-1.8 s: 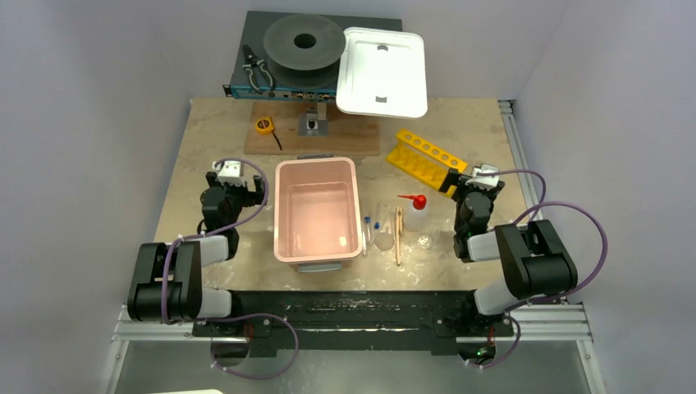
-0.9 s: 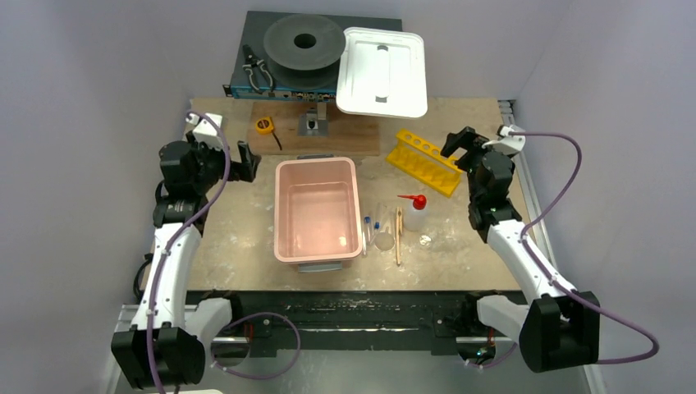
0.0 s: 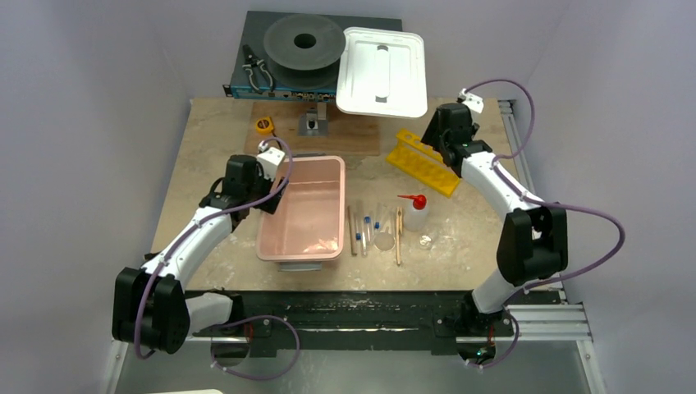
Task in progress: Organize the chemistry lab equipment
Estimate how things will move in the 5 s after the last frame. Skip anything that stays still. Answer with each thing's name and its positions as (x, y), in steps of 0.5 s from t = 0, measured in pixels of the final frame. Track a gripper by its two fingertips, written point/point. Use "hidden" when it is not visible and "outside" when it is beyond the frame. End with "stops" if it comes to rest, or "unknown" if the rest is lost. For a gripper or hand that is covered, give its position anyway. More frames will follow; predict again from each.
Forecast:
pink plastic bin: (303, 209) (282, 205) (274, 204) stops
robot's left gripper: (248, 185)/(274, 198) (229, 178)/(250, 188) (212, 167)/(245, 183) (226, 171)/(257, 190) (231, 175)/(261, 195) (234, 177)/(263, 197) (234, 177)/(262, 197) (234, 177)/(262, 199) (239, 181)/(266, 201) (227, 187)/(255, 207) (213, 176)/(241, 198)
robot's right gripper: (431, 136)/(452, 145) (428, 147)/(445, 154) (428, 148)/(443, 154) (436, 157)/(444, 161) (449, 171)/(459, 176) (428, 148)/(439, 153) (431, 160)/(440, 165) (432, 164)/(449, 172) (369, 173)/(388, 173) (344, 221)/(353, 219) (356, 228)/(365, 226)

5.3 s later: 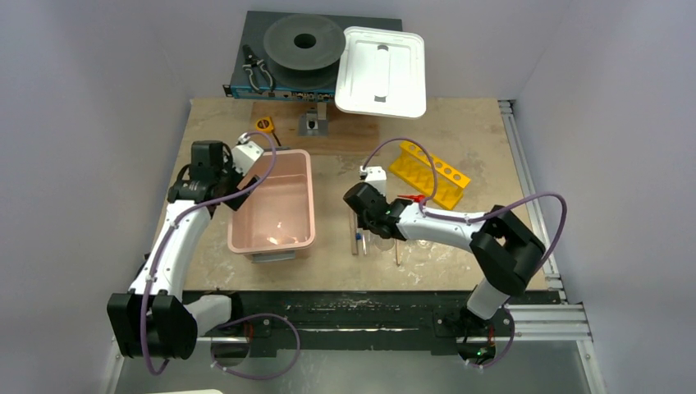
long clear test tube: (362, 227) (361, 226) (345, 207) (330, 188) (313, 173) (301, 172) (293, 173) (286, 177) (287, 179) (286, 184) (285, 186)
robot's left gripper: (208, 172)/(237, 194) (215, 166)/(246, 187) (225, 172)/(255, 193) (250, 166)/(277, 186) (289, 176)/(300, 188) (296, 184)/(299, 199) (298, 188)/(298, 200) (297, 199)/(298, 203) (295, 202)/(296, 205) (292, 205)/(293, 209) (292, 208)/(293, 213)
robot's right gripper: (362, 217)/(369, 216) (359, 220)/(365, 220) (356, 219)/(360, 219) (342, 173)/(348, 172) (307, 170)/(313, 168) (300, 166)/(306, 164) (283, 170)/(288, 168) (281, 170)/(287, 167) (274, 172)/(297, 158) (282, 175)/(299, 151) (279, 180)/(291, 163)

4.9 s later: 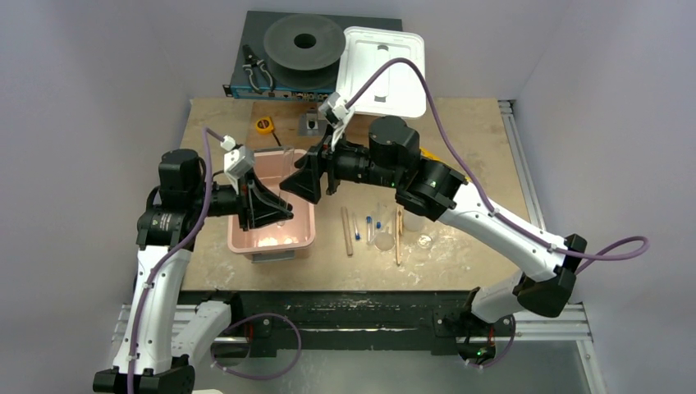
yellow test tube rack: (430, 174) (430, 174) (430, 174) (430, 174) (430, 174) (430, 174) (430, 174) (430, 174) (430, 174) (433, 181) (437, 188)
long clear test tube: (285, 186) (284, 187) (343, 168) hidden hidden hidden hidden hidden hidden hidden hidden
robot's left gripper: (292, 207)/(293, 212) (291, 209)/(292, 214) (280, 185)/(294, 208) (267, 187)/(288, 204) stops
robot's right gripper: (281, 183)/(294, 164) (279, 174)/(282, 170) (339, 151)/(343, 149) (433, 139)/(439, 139) (444, 131)/(450, 133) (439, 128)/(445, 129) (439, 132)/(444, 133) (441, 132)/(446, 133) (441, 132)/(447, 134) (440, 142)/(445, 144) (443, 157)/(448, 159)

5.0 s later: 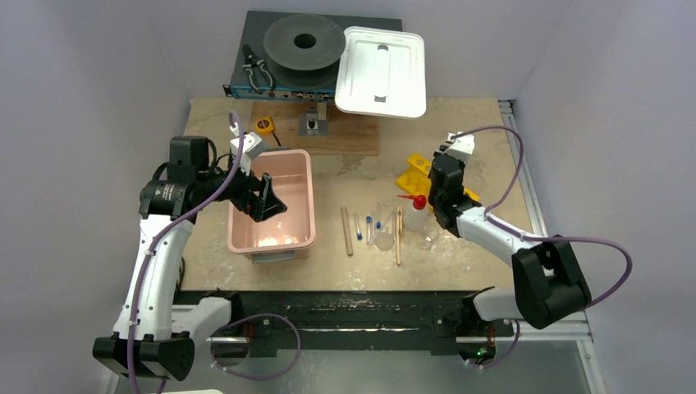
wash bottle with red spout: (414, 212) (414, 212) (414, 212) (415, 212) (416, 210) (412, 203) (405, 193) (367, 184) (338, 184) (327, 188) (333, 182)
robot's right gripper: (443, 158)/(448, 159) (437, 163)/(450, 167) (435, 158)/(458, 166) (404, 194)/(429, 197) (412, 202)/(428, 204) (414, 194)/(425, 195) (416, 188)/(426, 189) (363, 176)/(374, 175) (328, 176)/(338, 173) (318, 178)/(328, 176) (328, 172)/(338, 170)

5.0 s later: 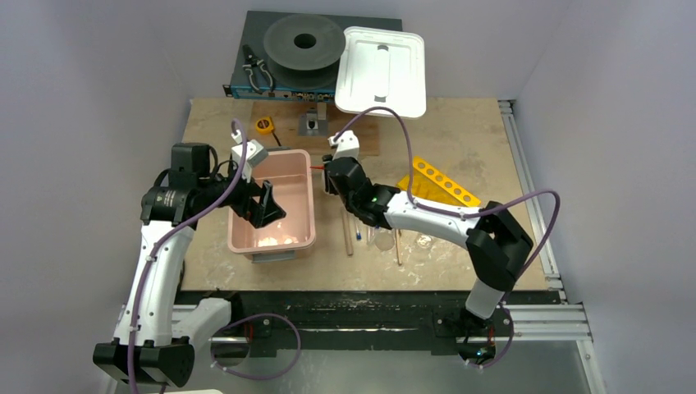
short clear test tube: hidden hidden (380, 213) (380, 213) hidden hidden hidden hidden (357, 194) (323, 192) (299, 192)
robot's left gripper: (264, 191)/(285, 212) (263, 191)/(285, 212) (263, 191)/(285, 212) (264, 191)/(285, 212) (265, 192)/(286, 213) (265, 192)/(286, 212) (264, 192)/(286, 212) (265, 193)/(286, 213) (272, 195)/(288, 221) (292, 201)/(302, 220) (297, 194)/(301, 214)
robot's right gripper: (329, 171)/(339, 169) (337, 171)/(346, 169) (334, 169)/(356, 165) (361, 181)/(378, 179) (368, 202)/(374, 201) (370, 210)/(376, 209) (375, 217)/(381, 216) (372, 208)/(374, 208) (357, 187)/(359, 186) (323, 186)/(325, 185) (292, 188)/(294, 187)

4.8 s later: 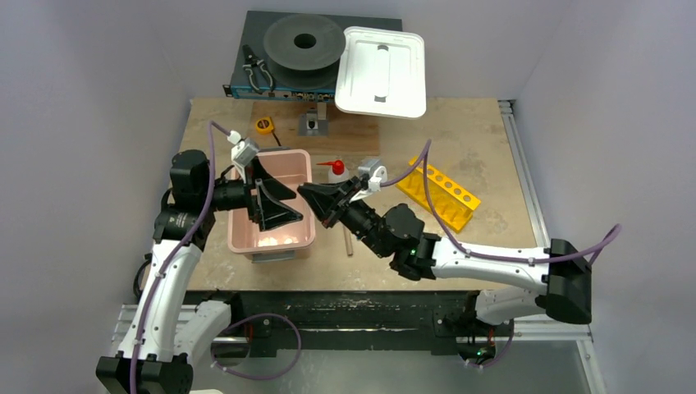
short clear test tube: (301, 193) (297, 192) (293, 191) (291, 193) (290, 198) (289, 200) (299, 202) (338, 201) hidden hidden hidden
robot's left gripper: (296, 194)/(302, 214) (298, 200)/(300, 212) (298, 201)/(299, 208) (298, 202)/(298, 206) (295, 205)/(296, 209) (294, 209)/(295, 213) (294, 210)/(294, 214) (283, 193)/(295, 219) (274, 198)/(291, 217) stops
robot's right gripper: (300, 186)/(302, 184) (291, 179)/(294, 178) (289, 181)/(292, 180) (278, 188)/(295, 179) (290, 189)/(303, 169) (288, 205)/(296, 190) (284, 198)/(287, 194) (334, 190)/(336, 188) (411, 184)/(414, 184) (429, 173)/(432, 174) (424, 173)/(427, 174)

